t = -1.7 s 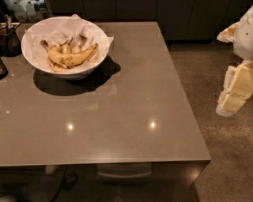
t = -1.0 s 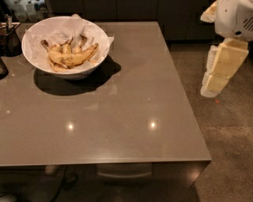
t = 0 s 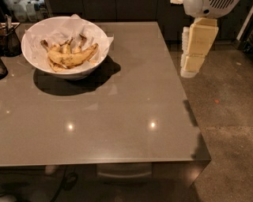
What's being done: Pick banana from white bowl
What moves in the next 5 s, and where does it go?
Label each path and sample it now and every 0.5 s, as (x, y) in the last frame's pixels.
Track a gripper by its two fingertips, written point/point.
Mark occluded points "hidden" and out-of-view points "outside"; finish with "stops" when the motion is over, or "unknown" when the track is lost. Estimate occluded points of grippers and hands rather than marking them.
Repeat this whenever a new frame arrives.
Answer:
robot gripper: (188, 75)/(172, 2) (174, 63)/(158, 1) (161, 52)/(143, 0) (150, 43)/(132, 0) (141, 44)/(123, 0) (131, 47)/(113, 1) (125, 50)/(108, 7) (119, 50)/(103, 11) (112, 49)/(95, 12) (106, 49)/(88, 16) (101, 52)/(86, 24)

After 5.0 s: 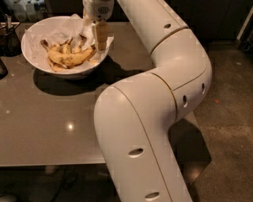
spotted yellow banana: (70, 57) (70, 57) (70, 57) (70, 57) (70, 57) (70, 57) (70, 57) (70, 57) (70, 56) (70, 55) (67, 45)
robot gripper: (101, 52)/(86, 24) (97, 54)/(84, 29) (93, 56)/(81, 34) (90, 58)/(80, 39) (89, 60)/(79, 43) (88, 62)/(79, 47) (89, 64)/(80, 49) (89, 64)/(81, 50) (87, 63)/(82, 52) (87, 61)/(82, 52) (85, 50)/(81, 41)

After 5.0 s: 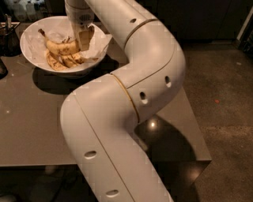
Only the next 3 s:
spotted yellow banana: (67, 45) (69, 40) (66, 41) (65, 41) (60, 47) (53, 56) (47, 65)
robot gripper: (85, 50)/(81, 41) (88, 45)/(84, 36) (87, 46)/(83, 37) (86, 47)/(82, 38) (81, 55)/(78, 44) (75, 65)/(73, 54) (69, 76)/(68, 64)

